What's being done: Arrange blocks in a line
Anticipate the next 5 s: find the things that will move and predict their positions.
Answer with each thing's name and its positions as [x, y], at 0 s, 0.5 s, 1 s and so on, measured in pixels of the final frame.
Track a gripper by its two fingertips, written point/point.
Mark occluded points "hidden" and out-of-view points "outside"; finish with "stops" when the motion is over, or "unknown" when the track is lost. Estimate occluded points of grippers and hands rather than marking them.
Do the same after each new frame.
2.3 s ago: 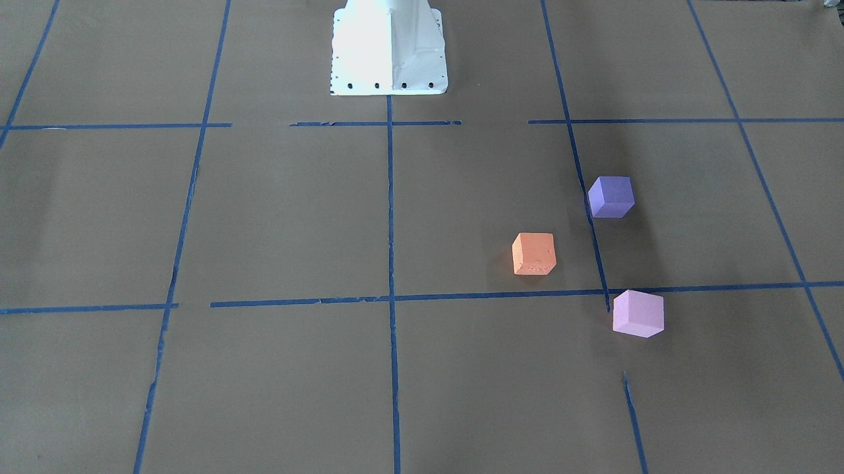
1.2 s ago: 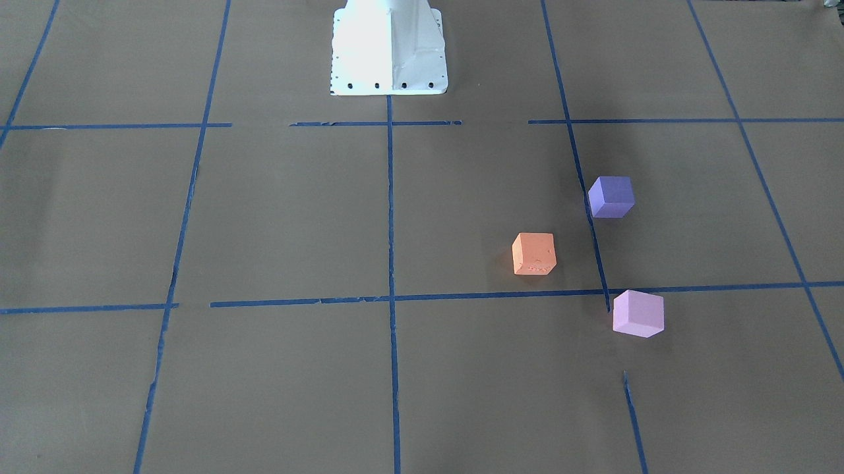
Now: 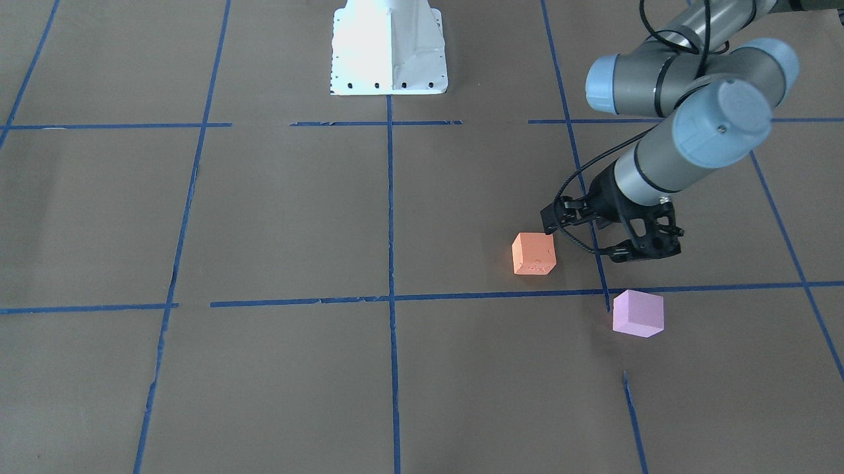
orange block: [534, 254] [534, 254] [534, 254] [534, 255] [534, 256] [543, 253] [588, 235] [614, 235] [627, 247] [637, 256] [629, 255]
robot's left gripper: [588, 228]/[541, 233] [559, 244]/[515, 252] [558, 250]/[515, 258] [558, 255]/[515, 262] [554, 257]/[512, 263] [553, 262]/[525, 265] [585, 237]/[552, 239] [670, 228]/[638, 226] [683, 255]/[654, 255] [651, 263]/[624, 262] [641, 259]/[614, 259]

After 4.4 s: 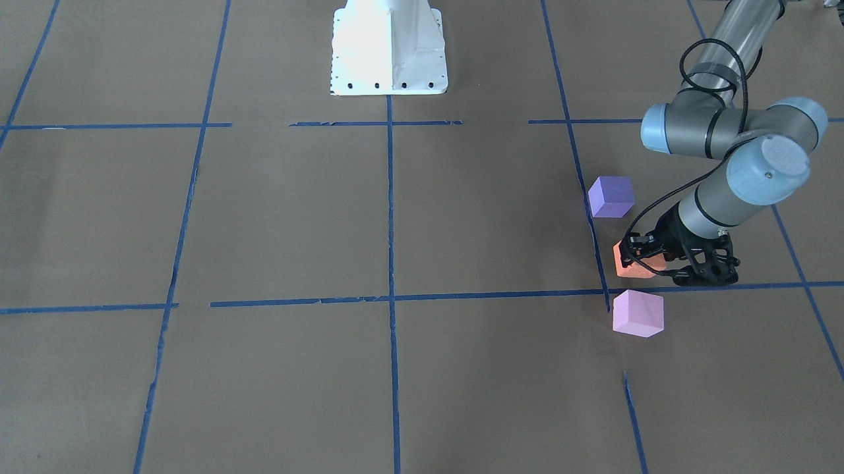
robot's left gripper: [656, 264]/[629, 264] [642, 260]/[615, 260] [639, 258]/[613, 258] [649, 256]/[605, 256] [665, 253]/[619, 253] [793, 233]/[733, 230] outside outside outside outside outside

